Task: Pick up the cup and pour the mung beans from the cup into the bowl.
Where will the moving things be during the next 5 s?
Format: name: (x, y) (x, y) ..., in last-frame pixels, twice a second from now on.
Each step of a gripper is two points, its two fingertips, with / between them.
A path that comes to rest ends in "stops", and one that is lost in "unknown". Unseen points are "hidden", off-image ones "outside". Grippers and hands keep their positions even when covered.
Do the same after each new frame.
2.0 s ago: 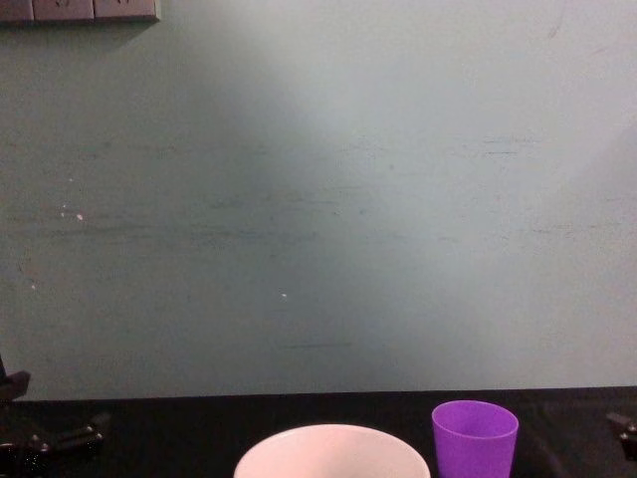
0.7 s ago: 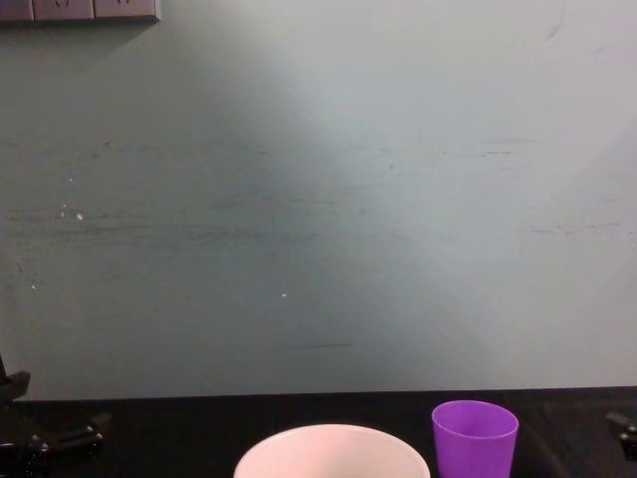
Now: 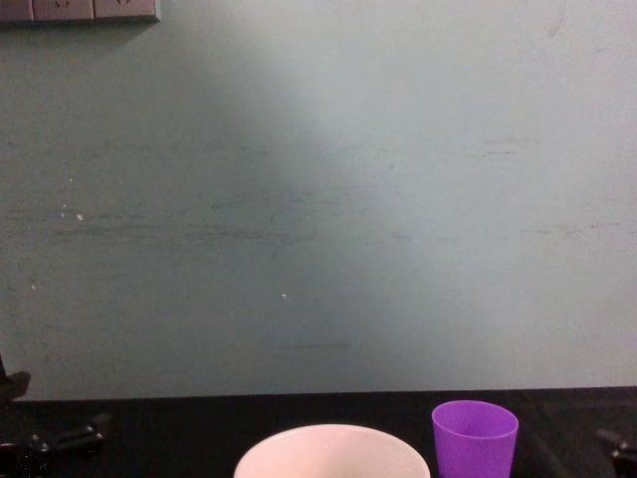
purple plastic cup: (475, 460) (475, 460) (475, 460) (475, 460) (474, 460) (472, 459) (470, 458) (473, 459) (474, 458) (474, 457) (475, 425)
right gripper: (600, 436)/(635, 396) (525, 470)/(593, 421) (474, 472)/(540, 432) (444, 464)/(510, 427) (426, 458)/(493, 423) (424, 459)/(490, 424) (422, 460)/(488, 424) (424, 458)/(492, 423) (426, 455)/(493, 421) (429, 452)/(494, 420) (432, 416)/(496, 387)

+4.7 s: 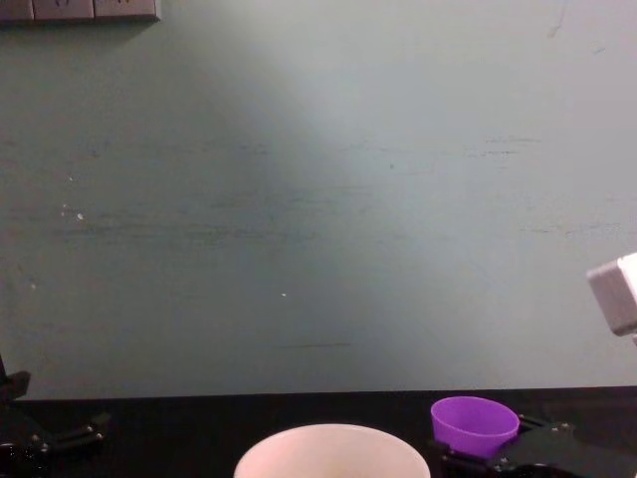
purple plastic cup: (474, 457) (477, 404) (476, 378) (474, 369) stops
right gripper: (430, 450)/(495, 419) (433, 394)/(497, 366) (432, 366)/(496, 340) (429, 357)/(494, 333) stops

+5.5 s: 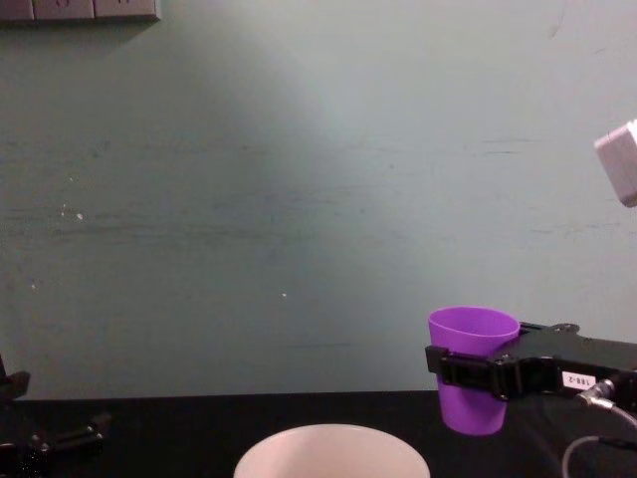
purple plastic cup: (474, 369) (474, 369) (474, 369) (471, 369) (464, 368) (446, 367) (425, 367) (405, 369) (390, 378) (382, 387) (379, 390)
right gripper: (429, 357)/(494, 333) (429, 357)/(494, 333) (429, 357)/(494, 333) (427, 359)/(491, 332) (421, 362)/(483, 329) (405, 373)/(455, 328) (387, 385)/(421, 327) (371, 399)/(387, 326) (363, 417)/(358, 330) (359, 427)/(347, 345) (360, 430)/(343, 350)

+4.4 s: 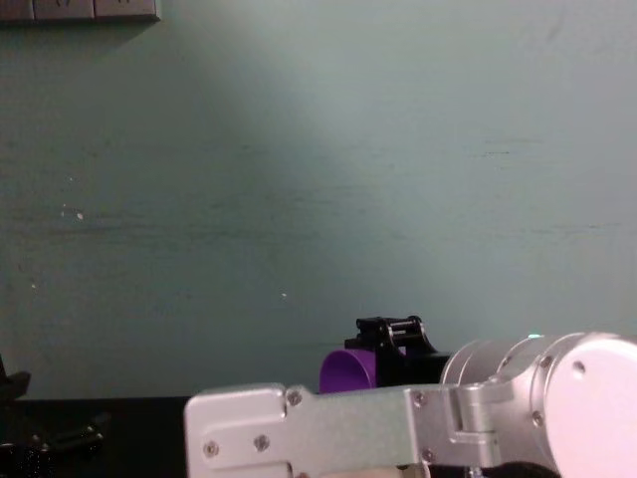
purple plastic cup: (382, 386) (380, 390) (377, 393) (375, 396) (373, 398) (371, 399) (371, 399) (369, 398) stops
mung beans: hidden hidden hidden (352, 430) (349, 433) (346, 436) (345, 438) (342, 437) (342, 438) (342, 438) (336, 446)
right gripper: (358, 426)/(348, 344) (360, 429)/(344, 349) (361, 433)/(339, 354) (362, 435)/(335, 359) (361, 437)/(333, 362) (360, 438)/(330, 364) (360, 438)/(329, 364) (360, 437)/(327, 362) (361, 436)/(327, 362) (361, 435)/(324, 362) (365, 433)/(321, 365)

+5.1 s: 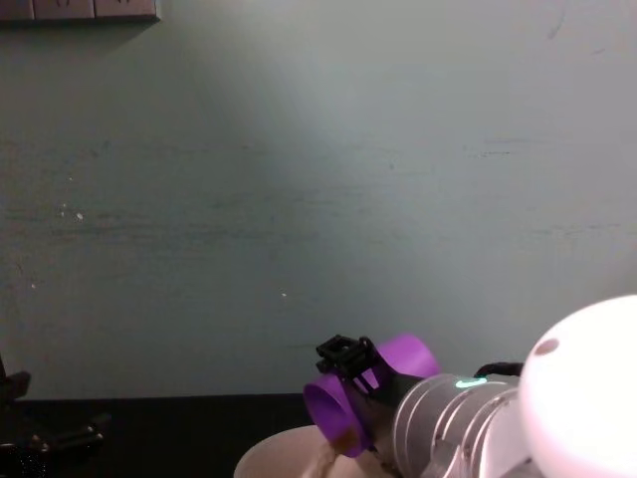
purple plastic cup: (369, 393) (367, 388) (366, 383) (392, 340) (441, 322) (456, 323) (463, 327) (474, 352) (486, 382) (491, 423) (489, 448)
right gripper: (366, 433)/(320, 365) (365, 425)/(315, 361) (364, 417)/(311, 357) (370, 381)/(353, 305) (402, 351)/(431, 279) (414, 342)/(459, 278) (421, 338)/(472, 281) (431, 355)/(488, 308) (443, 376)/(506, 341) (450, 410)/(516, 387) (449, 434)/(514, 415)

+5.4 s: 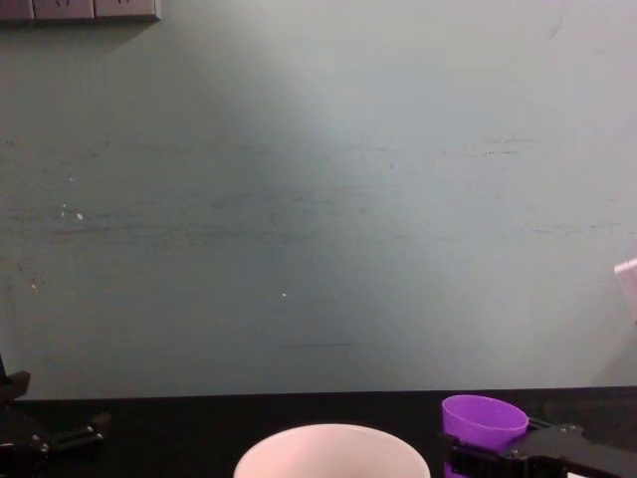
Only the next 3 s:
right gripper: (442, 445)/(506, 422) (447, 396)/(514, 373) (477, 371)/(544, 352) (523, 383)/(589, 370) (568, 394)/(635, 388) stops

